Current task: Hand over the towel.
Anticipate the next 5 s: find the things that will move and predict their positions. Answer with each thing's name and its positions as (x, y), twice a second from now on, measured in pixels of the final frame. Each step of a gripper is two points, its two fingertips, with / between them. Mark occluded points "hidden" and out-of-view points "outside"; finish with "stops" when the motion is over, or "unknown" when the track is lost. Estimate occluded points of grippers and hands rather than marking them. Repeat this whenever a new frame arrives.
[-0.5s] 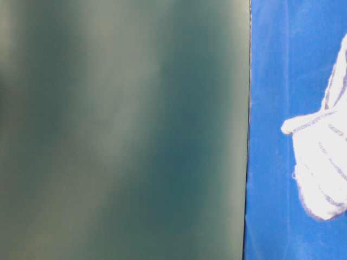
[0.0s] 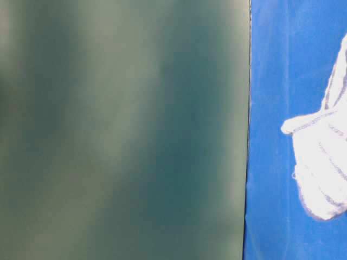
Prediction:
white towel with blue stripes: (327, 147) (328, 147) (328, 146) (314, 140) (247, 115) (124, 131) (89, 153) (85, 157) (89, 182) (94, 205) (98, 204)
left gripper: outside outside outside (325, 136)/(316, 129) (222, 129)/(216, 128) (89, 165)/(84, 169) (52, 189)/(49, 193) (45, 192)/(43, 196) (40, 195)/(39, 200) (38, 197)/(40, 204) (44, 196)/(51, 207)
right gripper: outside outside outside outside outside outside outside (101, 95)/(113, 87) (106, 172)/(109, 159) (112, 238)/(108, 222) (120, 227)/(116, 218)

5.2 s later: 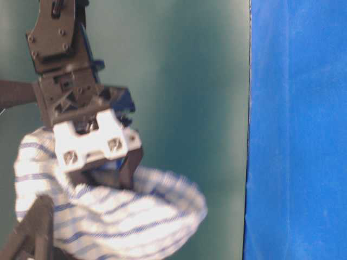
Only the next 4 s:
white towel with blue stripes: (99, 204) (117, 147) (136, 90) (218, 94) (296, 110) (298, 118) (309, 140) stops
right gripper: (123, 223)/(119, 217) (136, 159)/(133, 153) (149, 96)/(146, 90) (242, 106)/(238, 102) (333, 131)/(326, 127) (314, 131)/(307, 126) (216, 113)/(219, 107) (113, 76)/(118, 73) (95, 49)/(101, 45)

